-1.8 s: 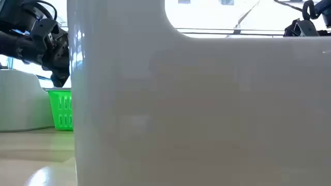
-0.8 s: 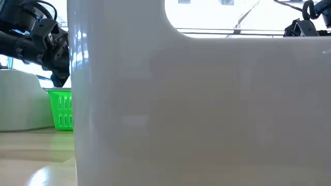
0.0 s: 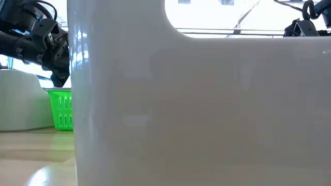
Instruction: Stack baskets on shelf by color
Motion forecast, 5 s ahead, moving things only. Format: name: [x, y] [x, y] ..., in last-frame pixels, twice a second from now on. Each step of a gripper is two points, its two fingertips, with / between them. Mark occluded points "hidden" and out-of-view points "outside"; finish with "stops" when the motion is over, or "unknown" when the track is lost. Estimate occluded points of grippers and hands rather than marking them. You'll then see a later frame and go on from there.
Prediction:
green slotted basket: [84, 110] [84, 110] [84, 110] [84, 110] [84, 110] [84, 110] [84, 110] [84, 110] [84, 110] [84, 110] [87, 103]
robot's left gripper: [95, 72]/[95, 70] [95, 72]/[95, 70] [95, 74]/[95, 71] [96, 73]/[98, 66] [105, 29]/[105, 22] [112, 13]/[113, 6] [115, 17]/[116, 8] [108, 45]/[107, 38] [107, 75]/[106, 71] [97, 106]/[95, 105] [97, 109]/[96, 109]

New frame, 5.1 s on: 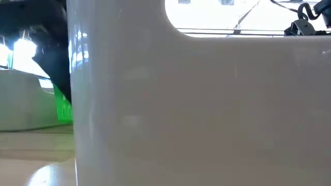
robot's left gripper: [97, 104]/[97, 104] [132, 49]/[132, 49] [138, 43]/[138, 43] [130, 54]/[130, 54] [129, 56]/[129, 56] [125, 61]/[125, 61] [125, 61]/[125, 61] [125, 60]/[125, 60] [124, 48]/[123, 48] [122, 26]/[122, 24] [109, 21]/[107, 17]
robot's right gripper: [254, 67]/[254, 70] [254, 67]/[254, 70] [254, 67]/[254, 70] [254, 67]/[254, 70] [254, 67]/[254, 70] [253, 65]/[253, 68] [253, 65]/[253, 68] [253, 61]/[253, 65] [252, 36]/[251, 41] [240, 5]/[239, 11] outside

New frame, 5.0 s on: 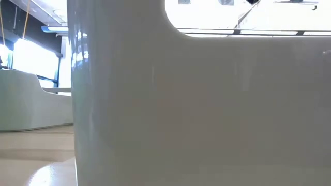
gray bin with handles: [207, 101] [207, 101] [207, 101] [207, 101] [207, 101] [206, 90] [203, 63] [189, 35] [173, 21] [177, 28] [174, 40]
robot's right gripper: outside outside outside outside/[291, 6] outside/[292, 37] [326, 106]/[295, 120] outside outside [197, 0]/[197, 0] [189, 30]/[189, 30] [181, 46]/[181, 46]

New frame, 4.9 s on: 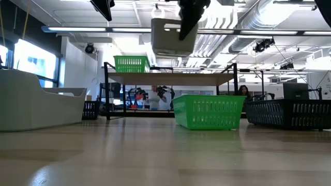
gray bin with handles: [174, 38] [176, 50] [174, 57] [173, 59] stops
robot's left gripper: [111, 22]/[110, 19] [112, 22]/[111, 19] [112, 22]/[111, 19] [112, 22]/[111, 19] [111, 22]/[111, 19] [111, 22]/[111, 19] [111, 22]/[111, 19] [95, 26]/[93, 21] [81, 47]/[78, 44] [75, 76]/[74, 75] [77, 87]/[77, 86]
robot's right gripper: [180, 44]/[180, 44] [182, 53]/[182, 53] [181, 61]/[181, 61] [181, 63]/[181, 63] [179, 62]/[178, 62] [183, 47]/[182, 48] [188, 31]/[188, 33] [190, 11]/[192, 14] [193, 3]/[194, 6] [190, 10]/[191, 12] [194, 4]/[195, 6]

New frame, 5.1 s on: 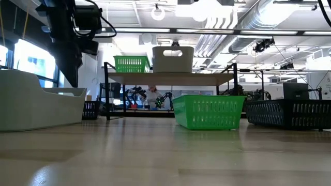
small black slotted basket: [82, 110] [82, 110] [82, 110] [82, 110] [82, 97] [82, 81] [85, 61] [96, 30] [107, 10] [118, 8] [125, 11]
robot's left gripper: [77, 87]/[76, 87] [73, 87]/[81, 86] [64, 91]/[74, 91] [61, 105]/[70, 106] [65, 108]/[66, 108] [74, 88]/[74, 88] [71, 52]/[71, 52] [85, 22]/[85, 22] [101, 14]/[101, 14] [115, 15]/[115, 15] [124, 27]/[124, 27]
robot's right gripper: [195, 3]/[195, 6] [195, 4]/[195, 6] [195, 11]/[194, 12] [196, 13]/[196, 15] [196, 13]/[196, 15] [196, 13]/[196, 15] [196, 13]/[196, 15] [196, 5]/[196, 7] outside outside outside

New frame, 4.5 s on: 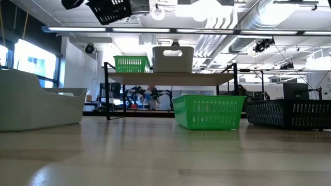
small black slotted basket: [118, 8] [125, 11] [133, 13] [139, 13] [144, 11] [149, 10] [154, 10] [158, 12] [166, 22] [176, 16] [186, 4]
robot's left gripper: [115, 15]/[115, 15] [124, 27]/[124, 27] [127, 31]/[127, 31] [132, 25]/[132, 25] [138, 21]/[138, 21] [143, 17]/[143, 17] [148, 7]/[148, 6] [145, 9]/outside [143, 19]/[152, 6] [144, 16]/[151, 5] [139, 3]/outside
robot's right gripper: outside outside outside outside [160, 3]/[156, 7] [169, 11]/[168, 12] [175, 16]/[175, 16] [178, 17]/[178, 17] [185, 14]/[185, 14] [196, 5]/[196, 5] outside

